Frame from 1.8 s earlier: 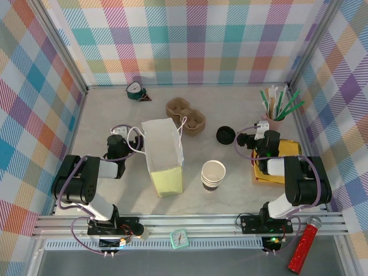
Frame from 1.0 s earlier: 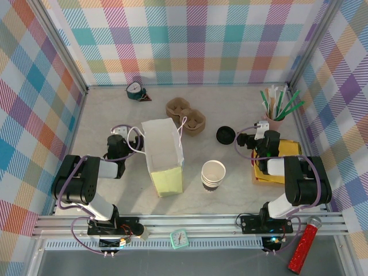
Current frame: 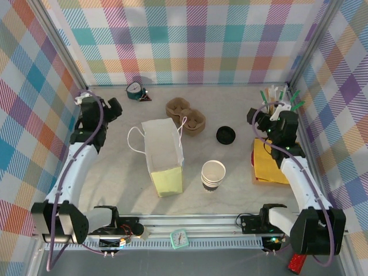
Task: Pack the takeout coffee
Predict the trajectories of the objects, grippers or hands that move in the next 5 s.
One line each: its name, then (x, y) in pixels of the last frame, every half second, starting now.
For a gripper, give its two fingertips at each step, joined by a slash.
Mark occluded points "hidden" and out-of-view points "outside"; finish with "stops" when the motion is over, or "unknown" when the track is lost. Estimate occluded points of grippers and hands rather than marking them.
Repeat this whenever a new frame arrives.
paper bag with handles: (164, 156) (164, 156) (164, 156) (160, 159) (146, 146) (128, 129) (123, 121) stops
robot's left gripper: (92, 115)/(112, 104) (98, 129)/(118, 115) (125, 137)/(144, 130) (139, 142)/(144, 141) (123, 130)/(123, 130) (105, 112)/(106, 112) (92, 108)/(104, 105) (84, 102)/(108, 94) (131, 108)/(156, 104) (141, 114)/(164, 109) (140, 114)/(163, 110)
robot's right gripper: (253, 110)/(272, 116) (240, 111)/(258, 117) (224, 119)/(244, 122) (224, 119)/(243, 123) (222, 120)/(242, 123) (216, 119)/(235, 121) (212, 119)/(231, 121) (209, 121)/(228, 122) (218, 142)/(225, 142) (220, 167)/(226, 166) (222, 167)/(224, 166)

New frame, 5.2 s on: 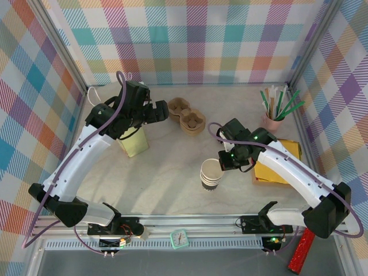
stack of paper cups: (211, 175) (216, 170) (226, 162) (241, 149) (248, 133) (246, 124) (247, 120) (248, 120) (249, 121) (248, 122) (247, 124)
single paper cup: (212, 171) (218, 166) (228, 157) (243, 144) (249, 129) (247, 119) (247, 114) stops
robot's right gripper: (223, 166)/(223, 166) (225, 164)/(225, 164) (242, 154)/(242, 154) (255, 144)/(256, 144) (260, 128)/(261, 128) (258, 118)/(258, 118) (258, 112)/(258, 112) (260, 112)/(260, 112) (264, 108)/(265, 108) (263, 112)/(263, 112) (261, 114)/(261, 114)

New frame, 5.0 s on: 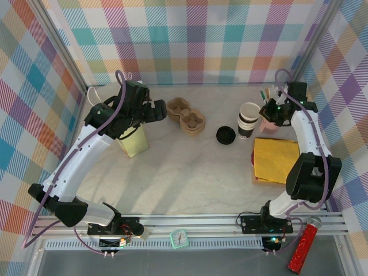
single paper cup: (250, 114) (248, 109) (227, 114) (197, 137) (194, 146) (191, 155) (190, 158) stops
robot's left gripper: (137, 113)/(161, 109) (137, 113)/(161, 109) (137, 113)/(161, 108) (136, 116)/(160, 112) (135, 117)/(159, 112) (135, 117)/(159, 112) (140, 119)/(163, 114) stops
robot's right gripper: (261, 114)/(261, 114) (263, 106)/(264, 107) (242, 102)/(243, 102) (205, 140)/(205, 140) (202, 151)/(202, 151) (200, 145)/(209, 146) (213, 136)/(219, 136) (214, 134)/(219, 133) (215, 134)/(221, 133) stops

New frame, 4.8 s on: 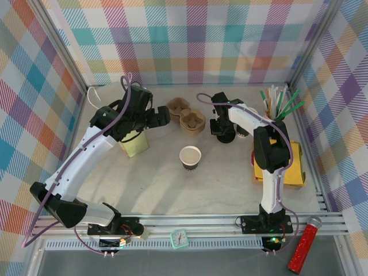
black cup lid: (226, 133) (225, 134) (223, 134) (223, 134) (221, 134) (221, 133) (222, 131) (222, 131) (218, 103) (207, 93) (195, 88)
robot's left gripper: (142, 120)/(165, 116) (142, 120)/(165, 116) (143, 120)/(165, 115) (142, 120)/(165, 115) (142, 120)/(165, 115) (142, 120)/(165, 116) (141, 120)/(164, 116) (141, 120)/(164, 116) (149, 116)/(171, 110) (174, 97)/(184, 84) (181, 91)/(182, 74)
robot's right gripper: (218, 134)/(219, 134) (217, 128)/(218, 128) (215, 127)/(216, 127) (215, 134)/(215, 134) (215, 136)/(215, 136) (213, 139)/(213, 139) (213, 133)/(213, 133) (213, 133)/(213, 133) (208, 103)/(209, 103) (202, 79)/(202, 80) (190, 84)/(190, 84)

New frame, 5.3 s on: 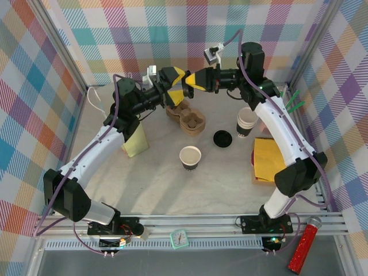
black cup lid: (188, 85) (186, 82) (187, 79) (184, 80) (183, 80) (180, 82) (180, 83) (181, 85) stops
robot's left gripper: (185, 91)/(184, 74) (185, 90)/(181, 74) (184, 90)/(179, 75) (185, 88)/(179, 72) (186, 89)/(180, 73) (185, 91)/(181, 75) (183, 92)/(180, 76) (179, 93)/(176, 75) (178, 92)/(176, 75) (179, 94)/(177, 78) (180, 93)/(179, 78)

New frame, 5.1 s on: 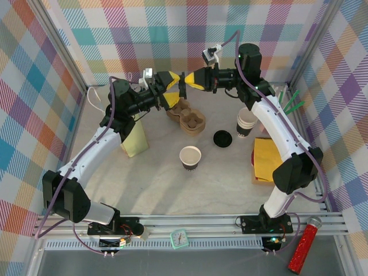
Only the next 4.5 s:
black cup lid: (182, 86) (185, 86) (183, 86) (183, 87) (183, 99) (184, 129) (189, 151) (191, 156) stops
robot's left gripper: (181, 93)/(179, 78) (183, 94)/(182, 80) (183, 93)/(182, 79) (183, 93)/(182, 80) (179, 100)/(183, 89) (172, 131)/(186, 130) (176, 148)/(191, 154) (182, 149)/(195, 156) (183, 150)/(197, 157) (183, 152)/(196, 159)
robot's right gripper: (186, 81)/(186, 81) (186, 81)/(186, 81) (186, 81)/(186, 81) (186, 81)/(186, 82) (196, 80)/(201, 89) (206, 107)/(218, 115) (209, 139)/(225, 143) (212, 142)/(228, 146) stops

